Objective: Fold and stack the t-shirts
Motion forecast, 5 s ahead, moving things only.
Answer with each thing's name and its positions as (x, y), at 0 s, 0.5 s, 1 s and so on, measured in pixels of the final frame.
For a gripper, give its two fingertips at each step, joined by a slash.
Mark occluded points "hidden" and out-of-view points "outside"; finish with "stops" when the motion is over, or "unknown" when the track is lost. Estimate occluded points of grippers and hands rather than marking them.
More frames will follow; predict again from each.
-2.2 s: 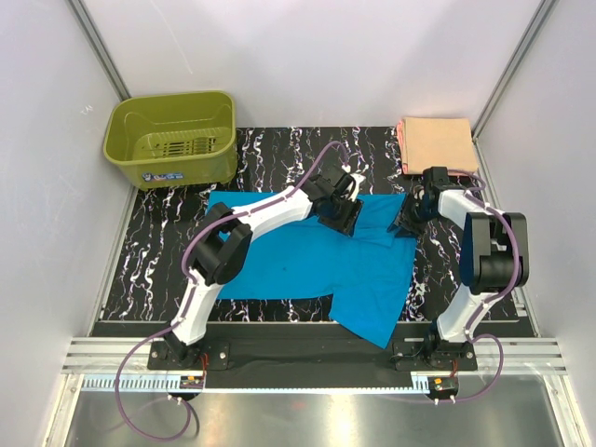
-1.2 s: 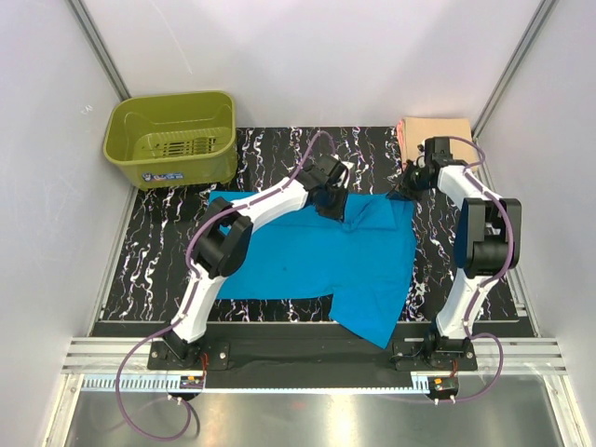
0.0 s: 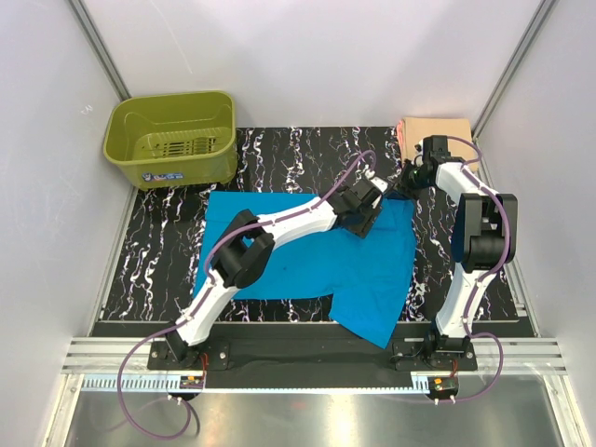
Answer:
robot's left gripper: (350, 223)/(363, 231) (356, 226)/(357, 227) (344, 209)/(345, 210) (335, 205)/(349, 212) (335, 204)/(344, 207) (338, 211)/(344, 212) (333, 214)/(345, 217) (275, 188)/(292, 190) (212, 245)/(229, 239) (189, 252)/(206, 240) (196, 297)/(207, 285)
robot's right gripper: (386, 197)/(386, 197) (385, 198)/(385, 198) (385, 196)/(385, 196) (385, 199)/(385, 199) (393, 194)/(397, 196) (385, 203)/(385, 203) (399, 213)/(401, 214) (396, 209)/(407, 216) (391, 213)/(405, 219) (378, 198)/(395, 204) (394, 210)/(417, 219)

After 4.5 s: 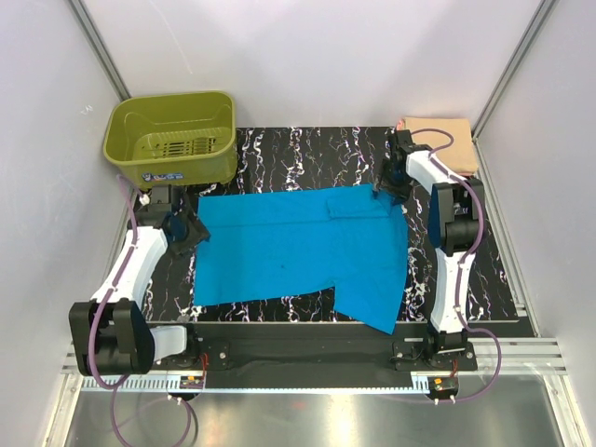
robot's left gripper: (189, 252)/(206, 240) (196, 297)/(207, 285) (195, 304)/(202, 293) (195, 297)/(195, 297) (191, 297)/(191, 297) (191, 296)/(191, 296) (191, 294)/(191, 294) (191, 293)/(191, 293) (191, 293)/(191, 293) (189, 293)/(189, 293) (186, 288)/(186, 288)
robot's right gripper: (378, 198)/(395, 204) (394, 211)/(417, 219) (390, 237)/(405, 245) (387, 245)/(401, 252) (387, 298)/(396, 304) (393, 305)/(400, 312) (395, 298)/(401, 306) (391, 295)/(396, 305) (393, 300)/(393, 300) (393, 289)/(393, 289) (398, 293)/(398, 293)

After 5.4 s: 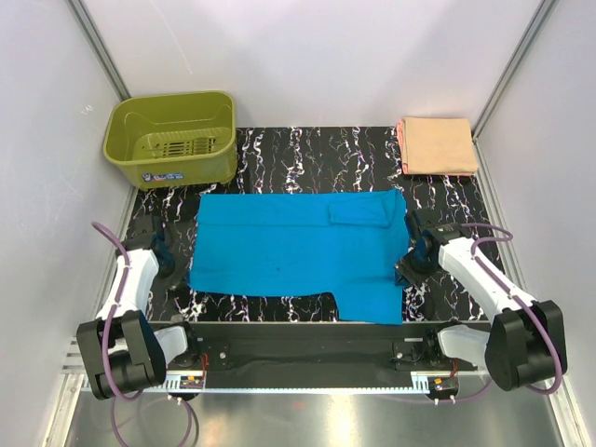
blue t-shirt: (308, 250) (307, 241) (304, 233) (302, 230) stops
robot's left gripper: (185, 282)/(185, 282) (185, 269)/(185, 269) (188, 257)/(188, 257) (190, 246)/(190, 246) (192, 242)/(192, 242) (194, 236)/(194, 236) (195, 234)/(195, 234) (188, 242)/(201, 225) (203, 245)/(208, 240) (232, 249)/(236, 246) (233, 247)/(237, 244)
robot's right gripper: (398, 284)/(398, 284) (400, 267)/(400, 267) (398, 247)/(398, 247) (397, 233)/(397, 233) (394, 225)/(394, 225) (395, 227)/(395, 227) (394, 225)/(394, 225) (394, 219)/(401, 224) (336, 221)/(343, 222) (311, 242)/(313, 243) (316, 246)/(317, 246)

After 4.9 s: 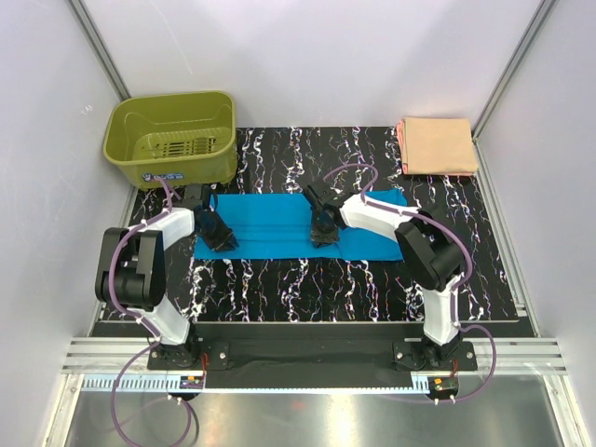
robot's left gripper: (233, 247)/(237, 244) (233, 247)/(236, 245) (232, 226)/(236, 222) (266, 236)/(270, 233) (263, 241)/(267, 239) (263, 241)/(267, 239) (263, 241)/(267, 239) (260, 243)/(265, 240) (253, 243)/(258, 241) (247, 246)/(249, 245) (257, 248)/(259, 248)
robot's right gripper: (316, 246)/(317, 246) (320, 227)/(321, 227) (329, 221)/(335, 221) (326, 245)/(326, 245) (335, 245)/(335, 245) (339, 232)/(339, 232) (341, 220)/(341, 220) (337, 230)/(337, 230) (364, 220)/(368, 222) (394, 247)/(394, 247) (387, 202)/(387, 202)

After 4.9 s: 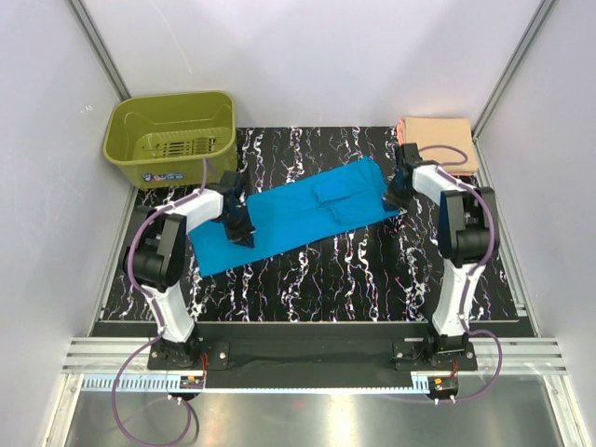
blue t-shirt: (293, 217) (307, 227) (312, 231) (312, 230) (313, 224) (312, 223) (310, 226) (310, 226) (310, 226) (312, 227) (314, 232)
robot's left gripper: (252, 247)/(254, 246) (318, 277)/(327, 275) (271, 218)/(286, 212) (257, 242)/(272, 236) (250, 241)/(264, 234) (256, 254)/(272, 248) (246, 279)/(263, 273) (252, 284)/(264, 278) (254, 286)/(266, 280) (257, 289)/(263, 286) (269, 306)/(270, 306)
robot's right gripper: (388, 209)/(388, 209) (372, 166)/(373, 166) (352, 158)/(372, 164) (320, 186)/(343, 196) (312, 183)/(336, 186) (314, 193)/(339, 189) (324, 213)/(351, 214) (328, 295)/(347, 303) (321, 297)/(335, 305) (321, 302)/(331, 307) (341, 313)/(341, 313)

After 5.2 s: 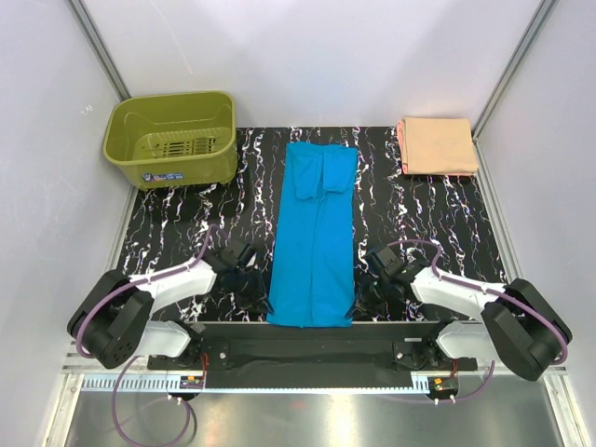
blue t-shirt: (316, 236) (317, 229) (319, 210) (320, 201) (321, 199) (321, 197) (321, 197) (321, 197) (321, 195) stops
robot's left gripper: (271, 312)/(272, 311) (280, 288)/(281, 288) (288, 237)/(289, 236) (287, 216)/(287, 216) (290, 208)/(290, 208) (289, 207)/(290, 207) (277, 208)/(290, 201) (289, 219)/(294, 217) (294, 232)/(297, 230) (297, 240)/(300, 239) (298, 241)/(302, 239)
robot's right gripper: (348, 317)/(348, 317) (344, 304)/(344, 304) (350, 249)/(350, 249) (351, 215)/(351, 215) (351, 213)/(351, 213) (352, 207)/(352, 207) (351, 201)/(365, 207) (324, 221)/(336, 223) (327, 231)/(335, 232) (325, 219)/(333, 219) (319, 196)/(329, 195)

